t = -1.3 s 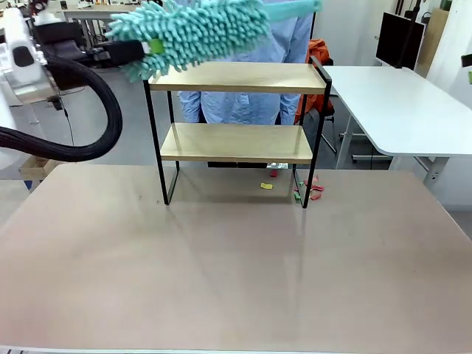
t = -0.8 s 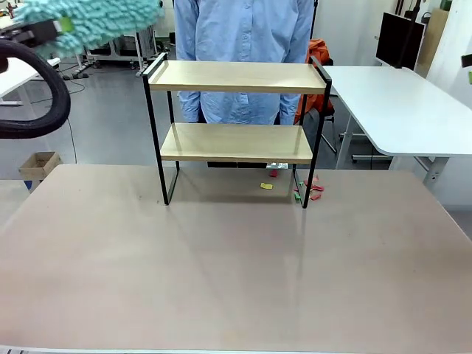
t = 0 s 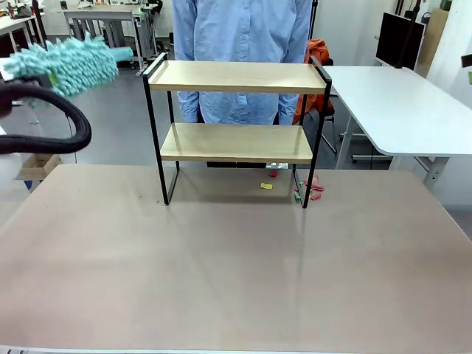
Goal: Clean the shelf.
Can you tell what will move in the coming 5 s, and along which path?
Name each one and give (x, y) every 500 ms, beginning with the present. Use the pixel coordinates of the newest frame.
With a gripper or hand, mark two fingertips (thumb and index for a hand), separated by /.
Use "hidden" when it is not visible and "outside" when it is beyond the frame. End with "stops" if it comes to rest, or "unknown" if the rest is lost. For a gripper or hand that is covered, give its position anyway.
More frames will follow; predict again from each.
teal microfiber duster: (67, 67) (68, 77) (70, 87) (71, 91) (73, 91) (72, 91) (75, 96) (79, 95) (83, 96) (80, 89) (153, 124)
human hand: outside outside outside outside (108, 72)/(121, 87) (107, 69)/(120, 86) (109, 70)/(122, 87) (112, 70)/(125, 87) (117, 72)/(129, 89) (117, 74)/(124, 91) (140, 104)/(147, 107)
robot's left gripper: (52, 71)/(46, 72) (61, 100)/(55, 100) (58, 99)/(52, 100) (60, 101)/(54, 101) (59, 100)/(54, 101) (66, 100)/(45, 103) (50, 82)/(29, 90) outside outside outside outside

